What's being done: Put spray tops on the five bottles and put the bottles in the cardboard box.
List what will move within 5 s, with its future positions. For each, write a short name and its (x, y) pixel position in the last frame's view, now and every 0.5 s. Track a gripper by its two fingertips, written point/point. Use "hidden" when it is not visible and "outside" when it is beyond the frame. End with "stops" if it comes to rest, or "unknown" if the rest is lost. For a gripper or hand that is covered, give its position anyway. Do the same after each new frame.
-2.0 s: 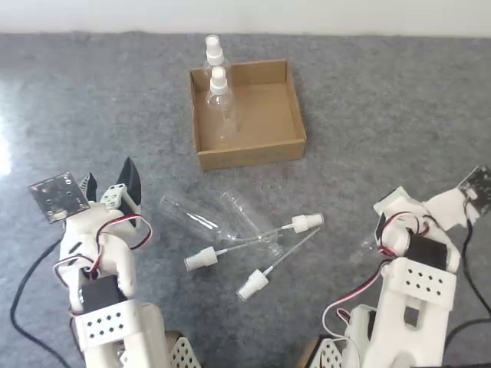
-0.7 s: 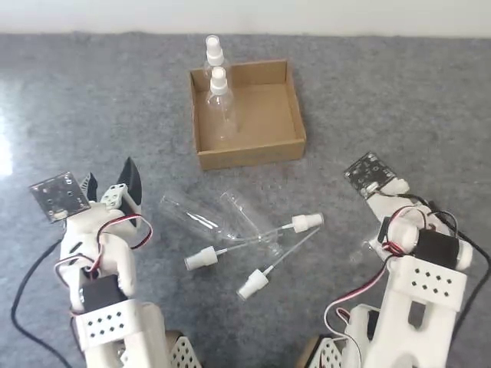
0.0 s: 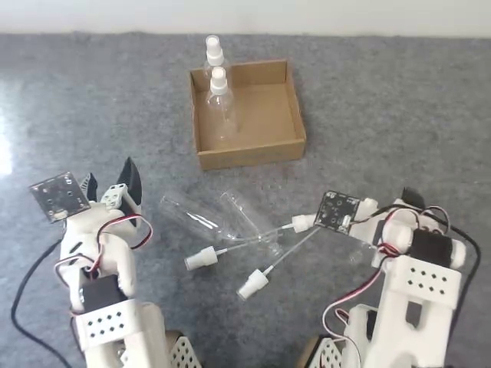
right gripper: (399, 251)/(408, 198) (384, 253)/(386, 206) (379, 255)/(379, 209) (376, 256)/(380, 210) (367, 254)/(383, 209) (358, 252)/(385, 209) (352, 253)/(386, 211) (349, 254)/(386, 215) (349, 250)/(388, 215) (349, 246)/(391, 216) (345, 234)/(388, 215)

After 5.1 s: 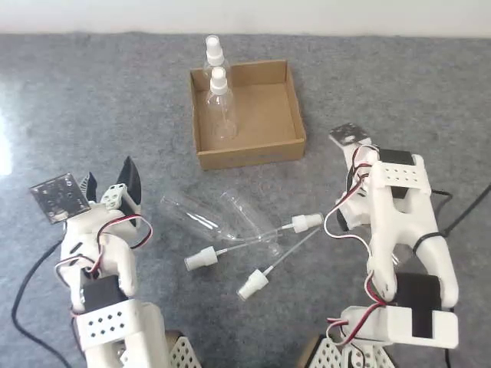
clear plastic bottle: (381, 241) (374, 236) hidden hidden hidden hidden (368, 241) hidden (336, 202) (336, 197) (351, 193)
right gripper: (344, 231)/(387, 215) (338, 241)/(380, 220) (337, 237)/(374, 219) (338, 238)/(370, 221) (338, 242)/(369, 224) (340, 239)/(372, 223) (340, 219)/(376, 209) (326, 201)/(365, 196) (310, 191)/(350, 187) (314, 186)/(353, 184) (332, 178)/(370, 182)

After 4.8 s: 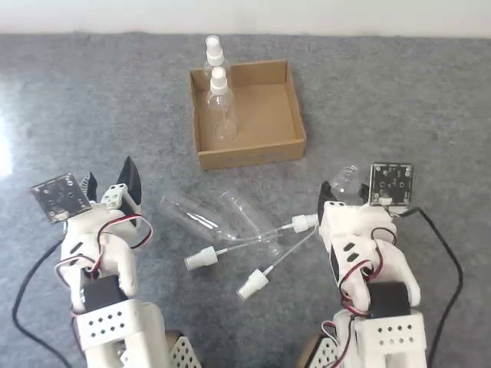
clear plastic bottle: (344, 195) (360, 191) (366, 191) (385, 190) (415, 194) (430, 197) (434, 198) (439, 200) stops
left gripper: (91, 172)/(129, 156) (101, 166)/(144, 156) (140, 185)/(179, 193) (171, 190)/(206, 208) (211, 187)/(241, 208) (245, 190)/(270, 214) (269, 196)/(288, 223) (294, 203)/(307, 232) (297, 203)/(309, 232) (295, 203)/(307, 231) (293, 202)/(304, 229)
right gripper: (325, 181)/(364, 183) (342, 174)/(380, 180) (348, 173)/(384, 179) (370, 169)/(405, 180) (403, 168)/(436, 187) (420, 170)/(451, 193) (426, 172)/(457, 195) (432, 174)/(462, 198) stops

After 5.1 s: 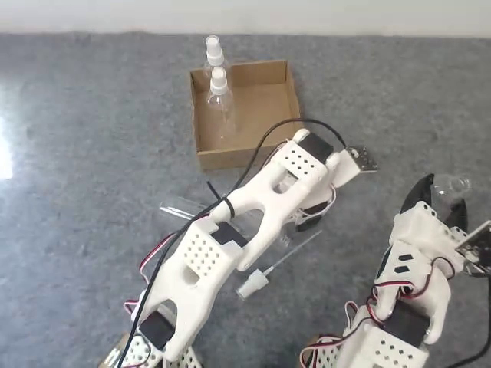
clear plastic bottle: (440, 200) (440, 200) (440, 200) (439, 200) (439, 199) (439, 199) (439, 199) (439, 199) (438, 199) (425, 196) (409, 192)
left gripper: (293, 202)/(304, 228) (297, 207)/(307, 233) (301, 209)/(311, 237) (305, 211)/(314, 237) (310, 214)/(317, 234) (314, 212)/(320, 229) (313, 210)/(320, 227) (303, 195)/(312, 210) (294, 186)/(306, 199) (280, 182)/(293, 195) (246, 166)/(267, 178)
right gripper: (433, 174)/(463, 199) (433, 174)/(463, 199) (433, 174)/(463, 199) (432, 174)/(463, 198) (431, 173)/(461, 197) (431, 173)/(461, 197) (431, 173)/(461, 197) (431, 173)/(461, 197) (429, 172)/(460, 196) (415, 170)/(446, 192) (398, 168)/(431, 186)

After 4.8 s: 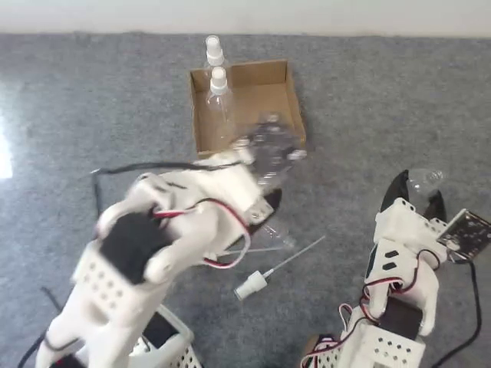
clear plastic bottle: (417, 194) (397, 190) (357, 188) (315, 185) (280, 186) (256, 200) (238, 214) (234, 216) (231, 218) (235, 215) (240, 213)
white spray top with tube: (265, 178) (222, 169) (199, 169) (187, 171) (167, 166) (150, 162) (141, 160) (154, 162) (166, 165) (205, 172) (220, 178)
left gripper: (263, 176)/(281, 189) (220, 150)/(246, 163) (189, 152)/(220, 159) (175, 155)/(207, 160) (151, 151)/(184, 151) (128, 150)/(166, 145) (113, 150)/(155, 142) (129, 150)/(169, 145) (143, 151)/(181, 147) (188, 158)/(221, 161) (207, 160)/(237, 169)
right gripper: (407, 169)/(439, 189) (384, 166)/(418, 182) (339, 170)/(374, 174) (292, 173)/(330, 165) (255, 179)/(291, 161) (231, 198)/(263, 174) (214, 217)/(242, 187) (211, 219)/(238, 189) (208, 222)/(235, 191) (211, 219)/(238, 188) (216, 214)/(243, 185)

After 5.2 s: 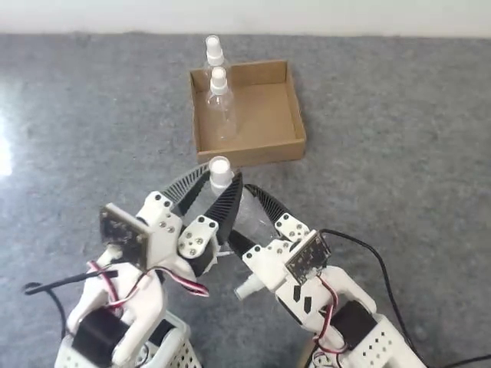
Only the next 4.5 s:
clear plastic bottle: (242, 212) (248, 208) (252, 207) (252, 206) (252, 206) (252, 209) (252, 211) (252, 211) (261, 208) (263, 207)
white spray top with tube: (223, 179) (236, 182) (241, 189) (242, 191) (238, 193) (238, 198) (240, 199) (236, 200) (244, 193) (244, 192)
left gripper: (213, 161)/(241, 172) (228, 163)/(255, 175) (235, 165)/(269, 185) (236, 165)/(261, 179) (237, 164)/(253, 173) (239, 166)/(257, 175) (242, 168)/(279, 189) (233, 167)/(274, 188) (211, 157)/(253, 172) (219, 155)/(259, 171)
right gripper: (219, 212)/(245, 184) (222, 207)/(252, 180) (225, 204)/(256, 177) (226, 203)/(256, 177) (226, 204)/(255, 177) (226, 209)/(255, 181) (226, 211)/(255, 183) (227, 213)/(255, 185) (233, 208)/(264, 180) (235, 207)/(266, 179)

